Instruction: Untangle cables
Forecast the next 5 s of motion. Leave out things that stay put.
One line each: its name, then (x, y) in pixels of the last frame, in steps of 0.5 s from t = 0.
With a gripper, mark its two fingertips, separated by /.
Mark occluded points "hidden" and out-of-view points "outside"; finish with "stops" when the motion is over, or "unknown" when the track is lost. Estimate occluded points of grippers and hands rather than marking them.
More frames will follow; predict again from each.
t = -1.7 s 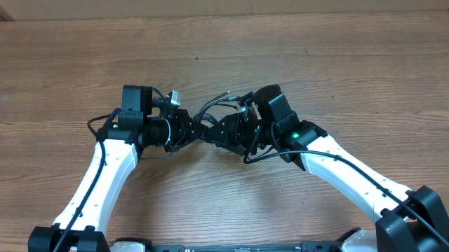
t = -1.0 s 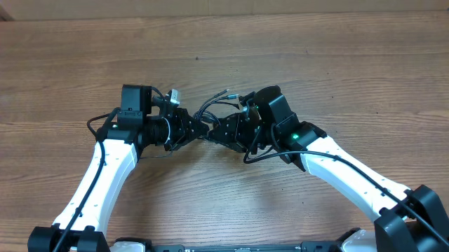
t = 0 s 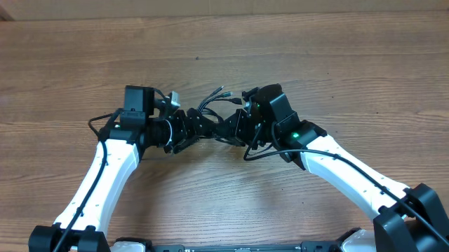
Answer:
tangled black cables: (217, 120) (217, 122) (217, 124) (216, 126) (215, 127) (215, 126) (215, 126) (216, 128) (217, 130) (217, 127) (216, 119)
robot's left gripper: (199, 138)/(214, 125) (190, 140)/(206, 129) (190, 138)/(201, 130) (195, 137)/(200, 133) (196, 134)/(197, 133) (193, 138)/(201, 129) (198, 132)/(199, 131) (199, 133)/(199, 133) (199, 133)/(199, 133) (198, 132)/(198, 132) (204, 119)/(204, 119)
robot's right gripper: (215, 132)/(215, 132) (222, 138)/(222, 138) (221, 137)/(221, 137) (220, 136)/(221, 136) (220, 137)/(221, 137) (220, 136)/(220, 136) (216, 134)/(216, 134) (222, 139)/(222, 139) (241, 141)/(241, 141) (222, 132)/(235, 138) (212, 136)/(224, 143)

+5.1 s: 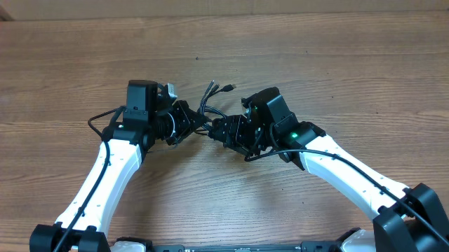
tangled black cables: (216, 117) (217, 121) (220, 120) (221, 122) (220, 125) (221, 122) (222, 121) (224, 124) (227, 127) (232, 131) (235, 132)
robot's left gripper: (204, 119)/(204, 119) (207, 125)/(207, 125) (206, 126)/(207, 126) (207, 128)/(207, 128) (208, 128)/(208, 128) (208, 117)/(208, 117) (210, 117)/(210, 117) (212, 120)/(212, 120) (212, 121)/(212, 121) (214, 123)/(214, 123) (214, 125)/(214, 125)
robot's right gripper: (212, 136)/(224, 143) (213, 132)/(224, 139) (215, 130)/(224, 135) (226, 126)/(233, 129) (229, 124)/(235, 127) (226, 127)/(234, 131) (229, 127)/(230, 127) (235, 134)/(235, 134) (244, 136)/(244, 136) (261, 137)/(261, 137) (267, 137)/(267, 137)

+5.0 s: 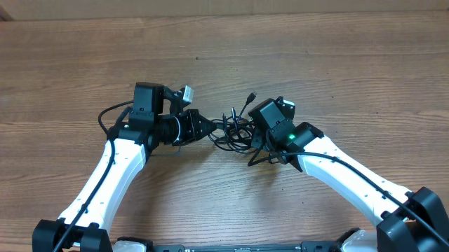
tangled black cables: (235, 132) (234, 134) (235, 136) (236, 137) (236, 133) (224, 131) (222, 130) (219, 111) (208, 77) (195, 88) (189, 94)
robot's left gripper: (214, 125)/(214, 125) (202, 130)/(202, 130) (201, 130)/(201, 130) (196, 129)/(196, 129) (193, 128)/(193, 128) (190, 126)/(190, 126) (196, 119)/(196, 119) (200, 92)/(200, 92) (185, 59)/(185, 60) (155, 65)/(155, 65) (156, 68)/(156, 68)
robot's right gripper: (267, 137)/(267, 137) (275, 140)/(275, 140) (281, 141)/(282, 141) (290, 142)/(291, 143) (293, 133)/(296, 134) (261, 122)/(285, 130) (233, 136)/(263, 139) (232, 138)/(262, 139) (229, 123)/(260, 123) (232, 107)/(261, 111) (229, 98)/(256, 102)

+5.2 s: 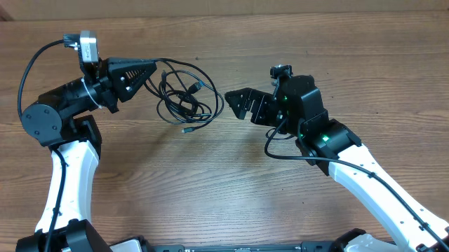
tangled black cables: (187, 96) (192, 101) (196, 105) (204, 110) (214, 116) (217, 108) (219, 98) (217, 101) (215, 107) (217, 112) (217, 113)
robot's left gripper: (155, 65)/(155, 66) (170, 66)/(170, 67) (178, 66)/(178, 67) (191, 70)/(191, 70) (207, 77)/(207, 77) (198, 74)/(202, 88) (198, 85)/(204, 96) (192, 78)/(204, 88) (185, 73)/(201, 79) (192, 74)/(206, 81) (196, 70)/(211, 80)
robot's right gripper: (229, 97)/(255, 103) (222, 95)/(246, 99) (201, 105)/(214, 100) (200, 108)/(212, 103) (207, 103)/(207, 103) (206, 91)/(206, 91) (210, 80)/(210, 80) (207, 84)/(207, 84) (204, 94)/(204, 94) (203, 99)/(203, 99) (203, 100)/(203, 100)

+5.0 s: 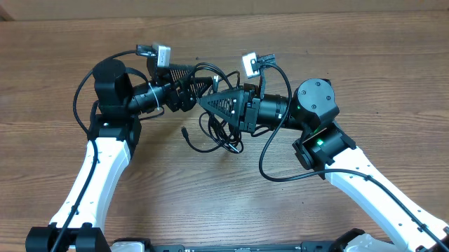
tangled black cables: (217, 113) (218, 113) (218, 113) (218, 114) (219, 115) (219, 116) (222, 121) (233, 130) (241, 136) (238, 141) (229, 141)
robot's left gripper: (196, 70)/(211, 80) (200, 69)/(214, 81) (183, 67)/(202, 74) (187, 70)/(205, 74) (208, 72)/(225, 80) (209, 74)/(227, 84) (187, 79)/(207, 80) (179, 89)/(198, 85) (181, 107)/(200, 98) (189, 130)/(209, 135) (194, 127)/(213, 145)
robot's right gripper: (203, 100)/(203, 100) (203, 100)/(203, 100) (203, 100)/(203, 100) (203, 100)/(203, 100) (203, 100)/(203, 100) (203, 100)/(203, 100) (205, 104)/(205, 104) (222, 118)/(222, 118) (230, 129)/(230, 129) (227, 139)/(227, 139) (206, 119)/(206, 119)

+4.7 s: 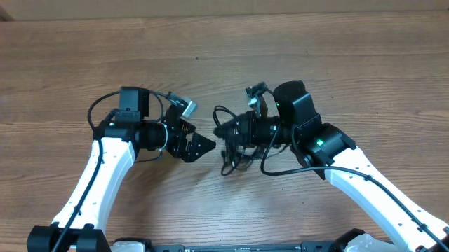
tangled black cables: (236, 143) (224, 139) (214, 135) (215, 132) (217, 129) (214, 122) (206, 107) (202, 100) (205, 105) stops
robot's left gripper: (195, 130)/(214, 144) (193, 120)/(212, 138) (194, 103)/(214, 123) (206, 113)/(207, 113) (207, 118)/(207, 118) (195, 117)/(195, 117) (197, 95)/(197, 95) (189, 86)/(189, 86) (192, 89)/(192, 89) stops
robot's right gripper: (218, 133)/(218, 133) (203, 118)/(203, 118) (203, 122)/(203, 122) (203, 121)/(203, 121) (206, 117)/(206, 117) (245, 97)/(261, 103) (253, 122)/(279, 131) (239, 128)/(263, 133) (231, 120)/(257, 123) (221, 140)/(248, 143) (223, 146)/(251, 149)

